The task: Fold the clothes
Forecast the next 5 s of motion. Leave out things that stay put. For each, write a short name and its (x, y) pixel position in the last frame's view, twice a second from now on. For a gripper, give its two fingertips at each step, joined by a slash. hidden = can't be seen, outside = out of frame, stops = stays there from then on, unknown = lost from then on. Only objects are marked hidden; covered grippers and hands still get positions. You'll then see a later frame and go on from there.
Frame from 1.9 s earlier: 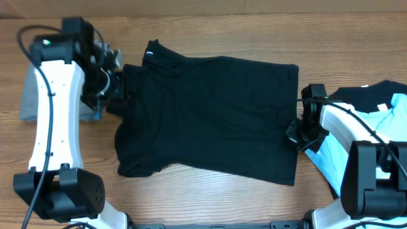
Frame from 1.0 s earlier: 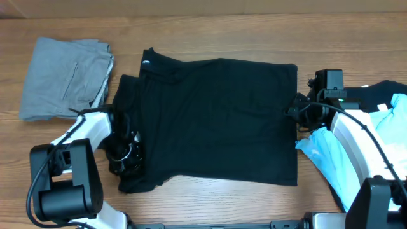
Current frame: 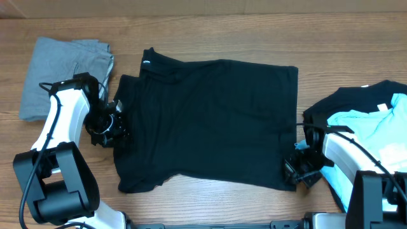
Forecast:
black t-shirt: (206, 122) (206, 122) (206, 122) (206, 122) (205, 122) (205, 121) (205, 120) (206, 119) (206, 119) (195, 116) (191, 116)
robot's left gripper: (124, 145)/(133, 141) (124, 144)/(133, 140) (126, 141)/(135, 137) (126, 139)/(136, 135) (127, 138)/(136, 134) (126, 136)/(136, 132) (126, 136)/(136, 132) (126, 132)/(137, 128) (139, 106)/(144, 106) (125, 105)/(129, 104) (120, 106)/(127, 104)
robot's right gripper: (286, 183)/(286, 183) (292, 155)/(292, 155) (291, 90)/(291, 90) (287, 82)/(287, 82) (293, 78)/(293, 78) (291, 92)/(291, 92) (292, 76)/(292, 76) (294, 69)/(295, 70) (300, 95)/(300, 96) (284, 149)/(284, 149) (280, 148)/(282, 150)

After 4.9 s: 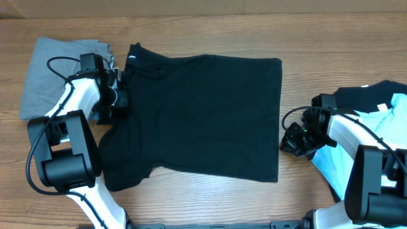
robot's left gripper: (120, 105)/(126, 104) (118, 97)/(130, 94) (118, 94)/(131, 91) (118, 96)/(131, 93) (108, 84)/(121, 81) (79, 88)/(99, 84) (83, 144)/(103, 134) (101, 144)/(107, 140) (101, 127)/(110, 122) (104, 138)/(119, 129) (89, 131)/(107, 121)
robot's right gripper: (281, 149)/(282, 149) (274, 137)/(280, 141) (273, 147)/(273, 147) (285, 153)/(291, 157) (275, 171)/(277, 172) (280, 168)/(287, 173) (279, 150)/(290, 157) (280, 150)/(289, 156) (280, 149)/(289, 155) (280, 156)/(289, 162) (278, 175)/(288, 183)

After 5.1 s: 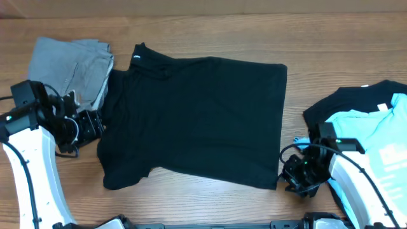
robot's left gripper: (91, 138)/(109, 127) (102, 158)/(118, 146) (106, 162)/(124, 149) (122, 178)/(136, 163) (94, 188)/(109, 167) (99, 188)/(107, 177) (103, 186)/(112, 173) (115, 186)/(116, 184) (115, 170)/(115, 169) (115, 170)/(116, 169) (99, 149)/(102, 146)
robot's right gripper: (277, 181)/(285, 189) (268, 183)/(275, 192) (272, 178)/(273, 178) (272, 169)/(272, 169) (272, 170)/(272, 170) (272, 169)/(272, 169) (271, 168)/(272, 168) (271, 168)/(272, 168) (291, 163)/(291, 163) (300, 175)/(301, 175) (296, 145)/(296, 145)

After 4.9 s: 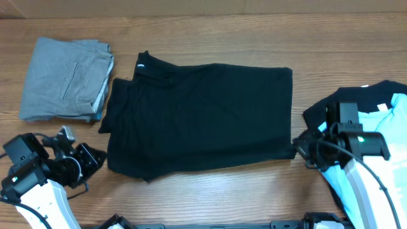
robot's left gripper: (103, 157)/(106, 155) (127, 155)/(134, 150) (137, 181)/(144, 173) (138, 175)/(138, 175) (127, 162)/(136, 154) (145, 177)/(146, 175) (134, 164)/(136, 162) (126, 151)/(135, 146) (145, 168)/(153, 162) (150, 166)/(151, 166) (148, 174)/(156, 168)
robot's right gripper: (298, 150)/(298, 150) (292, 142)/(292, 143) (292, 144)/(292, 144) (292, 143)/(292, 144) (292, 144)/(292, 144) (292, 144)/(292, 145) (292, 147)/(292, 147) (287, 139)/(287, 139) stops

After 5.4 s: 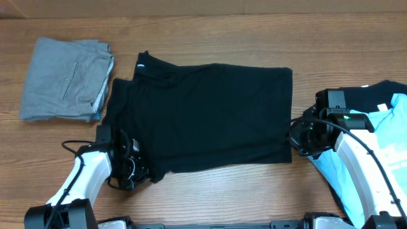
black t-shirt: (198, 116) (201, 112) (201, 110) (201, 110) (201, 110) (201, 110) (202, 108) stops
robot's left gripper: (153, 175)/(153, 175) (145, 142)/(145, 141) (140, 133)/(142, 132) (145, 136)/(154, 133) (160, 141)/(160, 141) (153, 119)/(153, 119) (146, 111)/(146, 111) (144, 101)/(146, 101) (133, 109)/(149, 108) (145, 108)/(152, 108) (160, 116)/(161, 116)
robot's right gripper: (288, 142)/(288, 142) (291, 142)/(291, 142) (290, 126)/(290, 126) (290, 126)/(290, 126) (290, 128)/(290, 128) (291, 129)/(291, 129) (293, 121)/(293, 122) (291, 117)/(291, 118) (287, 114)/(301, 125) (284, 116)/(297, 126) (284, 117)/(297, 127)

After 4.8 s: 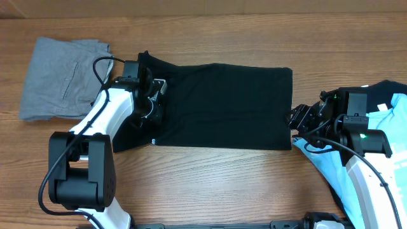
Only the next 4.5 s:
robot's left gripper: (158, 116)/(163, 116) (160, 95)/(161, 95) (155, 112)/(163, 113) (160, 107)/(160, 107) (152, 105)/(161, 106) (137, 126)/(142, 126) (140, 99)/(150, 98) (147, 91)/(154, 90) (170, 97)/(176, 97) (151, 60)/(172, 63)
robot's right gripper: (283, 117)/(297, 127) (284, 117)/(298, 127) (284, 118)/(298, 128) (284, 118)/(298, 128) (284, 119)/(298, 130) (283, 119)/(299, 130) (283, 119)/(299, 130) (283, 120)/(299, 131) (283, 120)/(299, 131) (286, 111)/(306, 123)

